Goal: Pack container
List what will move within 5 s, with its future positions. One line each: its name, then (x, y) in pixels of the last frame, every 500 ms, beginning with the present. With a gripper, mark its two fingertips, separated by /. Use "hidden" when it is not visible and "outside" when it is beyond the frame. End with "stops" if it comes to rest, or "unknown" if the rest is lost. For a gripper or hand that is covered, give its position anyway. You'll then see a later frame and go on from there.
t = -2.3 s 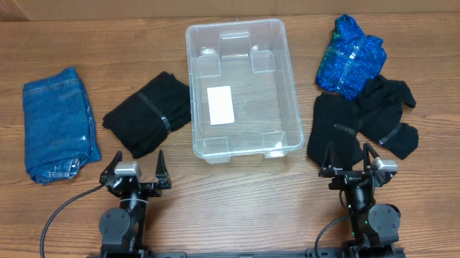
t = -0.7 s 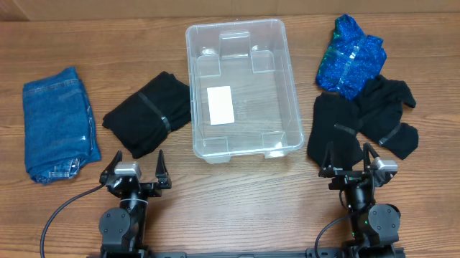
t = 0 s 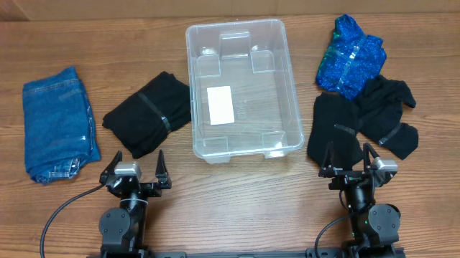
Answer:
robot's right gripper: (330, 144)/(365, 145) (330, 144)/(365, 145) (329, 144)/(365, 145) (355, 138)/(396, 139) (348, 84)/(394, 89) (369, 78)/(415, 89) (388, 89)/(438, 102) (399, 89)/(433, 110) (371, 84)/(402, 95) (379, 16)/(411, 26) (358, 52)/(385, 66)

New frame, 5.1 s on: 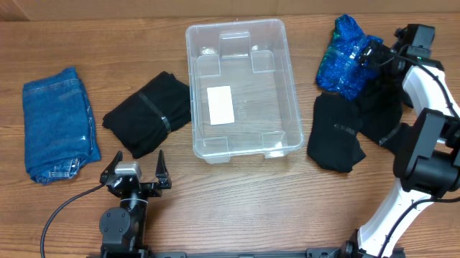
blue sequined garment: (351, 59) (350, 58) (346, 57) (358, 40) (336, 46) (334, 46) (338, 44) (304, 34) (237, 47) (231, 59) (237, 84)
crumpled black garment: (386, 115) (386, 115) (385, 114) (379, 89) (372, 86) stops
robot's right gripper: (362, 55)/(388, 69) (351, 60)/(375, 75) (365, 61)/(368, 62) (373, 30)/(376, 31) (340, 43)/(356, 47) (341, 48)/(353, 52) (353, 36)/(354, 36) (319, 21)/(319, 21) (244, 37)/(244, 37) (243, 43)/(243, 43) (231, 51)/(263, 60)

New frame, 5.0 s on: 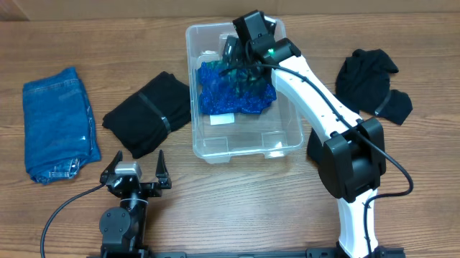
folded black garment: (335, 133) (335, 133) (335, 133) (335, 133) (335, 133) (335, 133) (335, 133) (335, 133) (335, 133) (335, 139) (336, 96)
robot's right gripper: (231, 55)/(263, 63) (260, 93)/(260, 93) (253, 99)/(253, 99) (247, 93)/(247, 93) (242, 97)/(242, 97) (235, 88)/(237, 88) (281, 49)/(309, 52) (358, 105)/(385, 119) (337, 139)/(361, 152) (342, 152)/(343, 153) (361, 95)/(362, 95)

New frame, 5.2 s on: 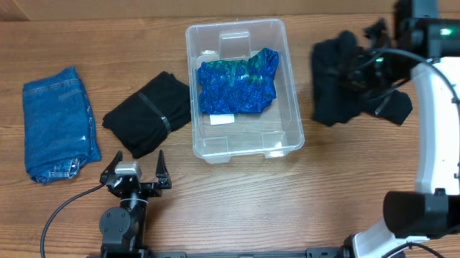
folded black garment: (337, 80) (236, 82) (230, 108) (223, 119) stops
crumpled black garment: (372, 86) (372, 86) (372, 86) (372, 86) (372, 86) (372, 86) (372, 86) (372, 86) (372, 85) (378, 68) (330, 52)
robot's right gripper: (335, 85)/(336, 85) (239, 91)/(240, 91) (230, 112)/(231, 112) (215, 122)/(228, 123) (227, 119)/(260, 113) (382, 43)/(419, 61) (382, 58)/(414, 72) (363, 84)/(393, 91) (368, 89)/(380, 92) (378, 64)/(379, 64) (319, 41)/(320, 41)

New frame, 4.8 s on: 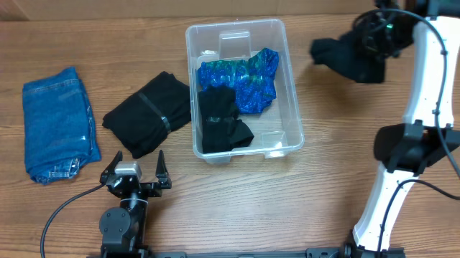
crumpled black garment: (353, 56) (295, 47) (277, 106) (265, 120) stops
robot's left gripper: (122, 152)/(161, 151) (122, 152)/(161, 151) (122, 152)/(161, 151) (122, 152)/(161, 151) (122, 152)/(161, 151) (122, 152)/(161, 151) (122, 152)/(161, 151) (122, 152)/(161, 151) (122, 152)/(161, 151) (97, 140)/(146, 141) (105, 76)/(147, 85)
robot's right gripper: (350, 50)/(351, 50) (299, 49)/(301, 49) (274, 106)/(275, 106) (250, 123)/(251, 123) (250, 123)/(278, 110) (258, 109)/(258, 109) (260, 131)/(261, 130) (260, 85)/(295, 77) (384, 57)/(425, 70) (402, 59)/(442, 75) (402, 59)/(442, 75)

